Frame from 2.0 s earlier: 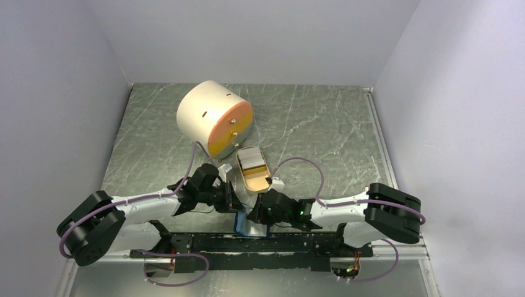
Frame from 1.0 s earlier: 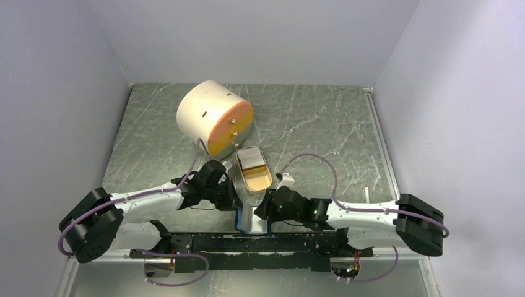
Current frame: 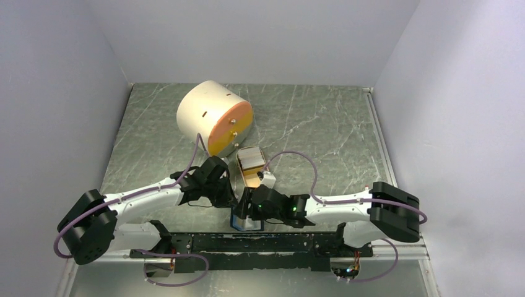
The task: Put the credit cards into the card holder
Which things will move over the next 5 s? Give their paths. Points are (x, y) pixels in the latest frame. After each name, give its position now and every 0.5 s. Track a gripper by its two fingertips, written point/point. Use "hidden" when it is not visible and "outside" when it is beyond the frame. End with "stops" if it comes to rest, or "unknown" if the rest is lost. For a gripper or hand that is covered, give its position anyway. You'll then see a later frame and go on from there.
robot's left gripper: (238, 205)/(239, 205) (238, 205)/(239, 205) (239, 206)/(239, 206) (239, 206)/(240, 206) (241, 206)/(241, 206) (243, 209)/(244, 208) (249, 209)/(249, 209) (251, 208)/(252, 208) (251, 204)/(252, 204) (249, 203)/(249, 203) (248, 207)/(248, 207)
robot's right gripper: (234, 211)/(246, 212) (236, 210)/(246, 210) (237, 209)/(248, 210) (243, 209)/(253, 209) (251, 212)/(259, 212) (251, 212)/(255, 212) (249, 211)/(254, 211) (255, 209)/(262, 209) (261, 209)/(267, 209) (254, 210)/(258, 210) (258, 211)/(263, 211)

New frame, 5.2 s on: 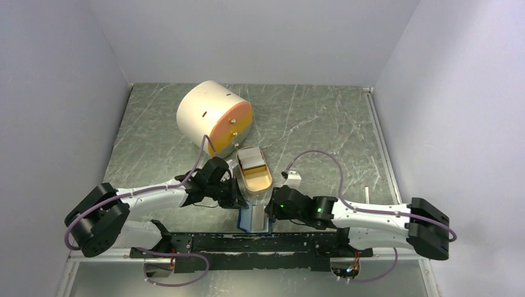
gold credit card with black stripe: (254, 170) hidden hidden hidden hidden hidden hidden hidden hidden hidden (253, 158)
robot's right gripper: (266, 209)/(272, 209) (258, 201)/(268, 199) (258, 180)/(269, 173) (257, 180)/(264, 165) (253, 175)/(255, 160) (254, 168)/(255, 159) (255, 166)/(256, 159) (256, 164)/(256, 159) (257, 164)/(257, 163) (257, 166)/(257, 166) (255, 161)/(255, 161)

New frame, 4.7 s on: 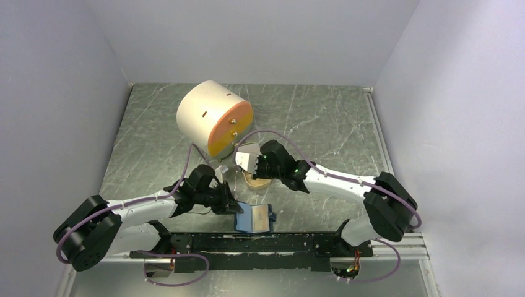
gold credit card with black stripe: hidden (253, 158) (256, 179) (258, 199) (260, 214) (258, 215) (258, 215) (258, 217) stops
robot's right gripper: (257, 166)/(257, 165) (258, 160)/(258, 159) (266, 190)/(266, 190) (261, 205)/(261, 205) (265, 213)/(265, 213) (263, 214)/(263, 214) (263, 214)/(263, 214) (261, 216)/(261, 216) stops

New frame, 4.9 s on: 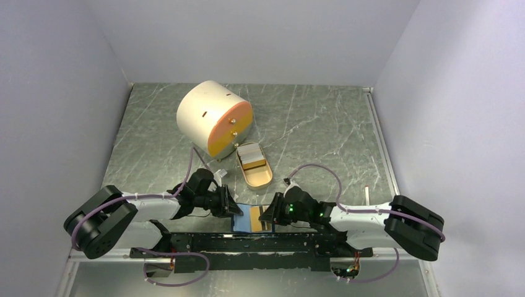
gold credit card with black stripe: (257, 218) (254, 218) (250, 219) (248, 219) (245, 219) (243, 219) (244, 218) (245, 217) (247, 217) stops
robot's right gripper: (260, 218)/(263, 219) (257, 219)/(259, 220) (249, 219)/(253, 220) (254, 217)/(260, 218) (247, 216)/(252, 218) (245, 216)/(249, 216) (255, 213)/(257, 213) stops

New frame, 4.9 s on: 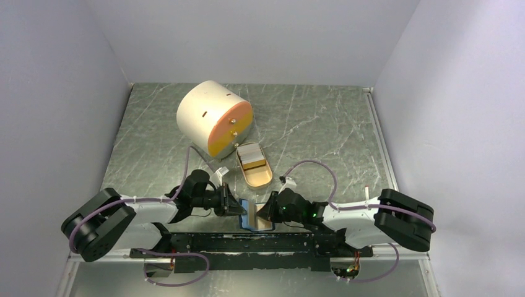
blue card holder: (256, 216) (258, 216) (259, 215) (262, 214) (263, 212) (263, 211) (264, 211) (265, 211) (266, 211) (264, 212) (262, 213)
robot's left gripper: (246, 213)/(246, 213) (247, 212)/(247, 211) (249, 211)/(250, 210) (253, 209)/(253, 208) (253, 209)/(254, 209) (253, 205)/(253, 205) (256, 206)/(256, 206) (259, 206)/(259, 206) (260, 207)/(261, 207) (254, 209)/(256, 209) (248, 212)/(251, 211)
robot's right gripper: (257, 213)/(259, 214) (254, 213)/(257, 213) (253, 212)/(256, 212) (257, 211)/(263, 212) (266, 210)/(271, 211) (263, 210)/(266, 210) (257, 209)/(261, 209) (262, 207)/(268, 207) (279, 205)/(286, 206) (278, 192)/(288, 192) (269, 172)/(281, 167)

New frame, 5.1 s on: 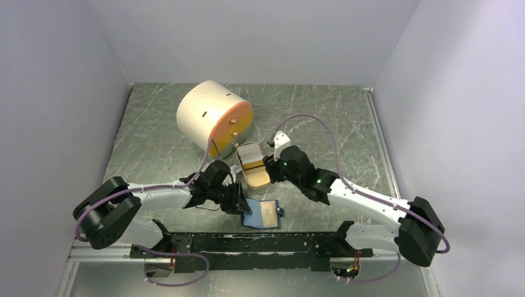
robot's right gripper: (266, 168)/(278, 161) (257, 168)/(264, 155) (252, 168)/(254, 154) (252, 165)/(253, 151) (252, 167)/(251, 153) (251, 165)/(251, 155) (251, 163)/(252, 155) (252, 163)/(252, 157) stops

